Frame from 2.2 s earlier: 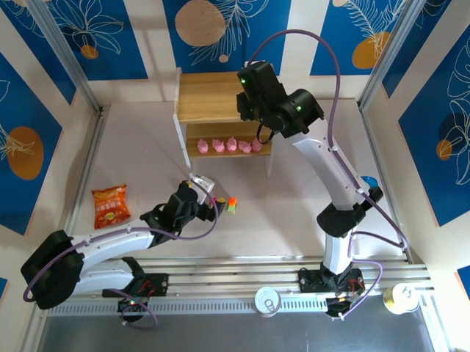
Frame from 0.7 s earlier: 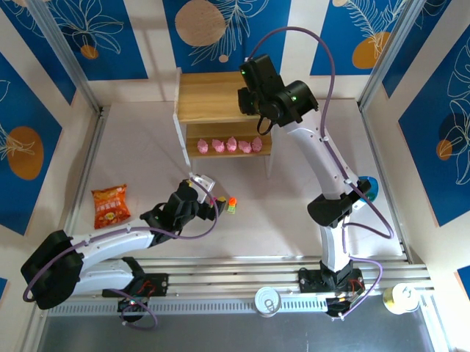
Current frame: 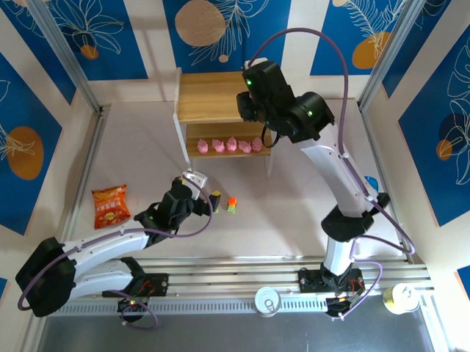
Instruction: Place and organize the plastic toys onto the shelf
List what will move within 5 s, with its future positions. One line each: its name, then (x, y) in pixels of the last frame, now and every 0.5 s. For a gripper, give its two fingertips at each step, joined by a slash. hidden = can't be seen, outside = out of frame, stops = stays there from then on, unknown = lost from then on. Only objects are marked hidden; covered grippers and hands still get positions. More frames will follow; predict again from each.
robot's left gripper: (191, 180)/(215, 191) (184, 181)/(209, 190) (180, 181)/(205, 187) (178, 181)/(203, 186) (177, 182)/(202, 187) (176, 183)/(201, 187) (173, 183)/(198, 187) stops
robot's right gripper: (245, 100)/(258, 97) (239, 139)/(251, 136) (239, 165)/(250, 163) (236, 180)/(247, 179) (229, 192)/(240, 192) (226, 200)/(238, 200) (227, 204)/(238, 205) (227, 207)/(238, 208) (227, 207)/(236, 208) (228, 208)/(237, 209) (232, 207)/(239, 207)

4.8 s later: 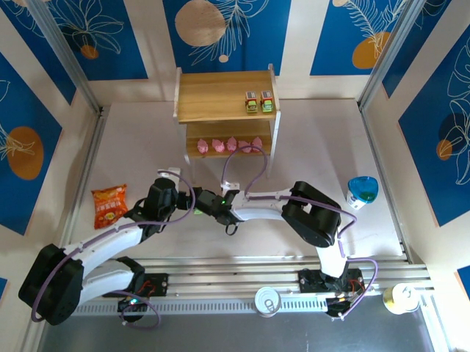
robot's left gripper: (172, 186)/(197, 188) (175, 186)/(199, 188) (185, 188)/(209, 195) stops
robot's right gripper: (229, 208)/(236, 208) (232, 200)/(240, 199) (241, 194)/(249, 192) (237, 176)/(246, 174) (227, 147)/(236, 145) (220, 113)/(230, 112) (224, 110)/(233, 108) (229, 109)/(237, 108) (230, 109)/(241, 108) (231, 109)/(242, 107) (229, 106)/(242, 104)

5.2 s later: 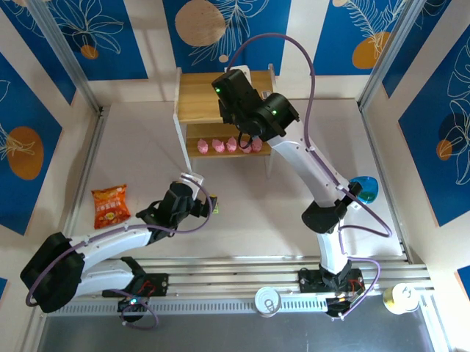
robot's left gripper: (188, 186)/(212, 196) (181, 184)/(206, 192) (173, 182)/(199, 187) (170, 184)/(196, 187) (170, 186)/(195, 188) (170, 187)/(194, 188) (167, 189)/(192, 189) stops
robot's right gripper: (230, 104)/(243, 102) (226, 127)/(240, 123) (225, 165)/(237, 162) (219, 180)/(231, 178) (214, 194)/(225, 192) (210, 203)/(221, 201) (208, 208)/(220, 206) stops

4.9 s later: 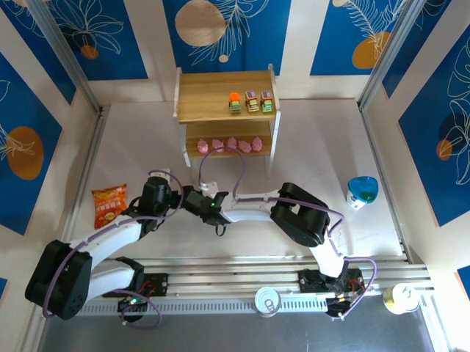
robot's left gripper: (165, 191)/(189, 189) (166, 191)/(190, 189) (168, 190)/(191, 188) (174, 190)/(198, 192) (179, 187)/(203, 193) stops
robot's right gripper: (211, 208)/(221, 205) (212, 207)/(220, 205) (218, 200)/(225, 199) (221, 189)/(229, 187) (215, 167)/(223, 165) (212, 133)/(221, 132) (206, 118)/(215, 116) (213, 107)/(222, 106) stops

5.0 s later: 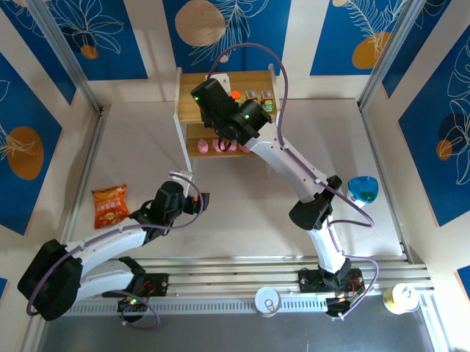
robot's left gripper: (180, 186)/(205, 193) (180, 186)/(205, 193) (180, 186)/(205, 193) (178, 185)/(203, 192) (182, 189)/(208, 197) (179, 204)/(206, 204) (183, 208)/(207, 205) (187, 211)/(208, 207) (191, 211)/(207, 208) stops
robot's right gripper: (213, 108)/(225, 107) (208, 111)/(222, 108) (211, 104)/(227, 101) (219, 116)/(235, 112) (243, 169)/(258, 164) (266, 200)/(279, 195) (268, 207)/(280, 203) (269, 206)/(279, 203) (271, 205)/(279, 203) stops

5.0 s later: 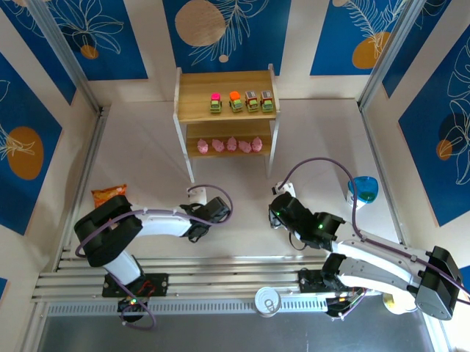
robot's left gripper: (193, 209)/(205, 208) (192, 207)/(200, 206) (192, 206)/(199, 206) (190, 197)/(197, 196) (192, 170)/(200, 170) (194, 143)/(203, 144) (192, 115)/(201, 115) (189, 105)/(198, 105) (190, 106)/(198, 106) (190, 106)/(202, 106) (189, 105)/(203, 105)

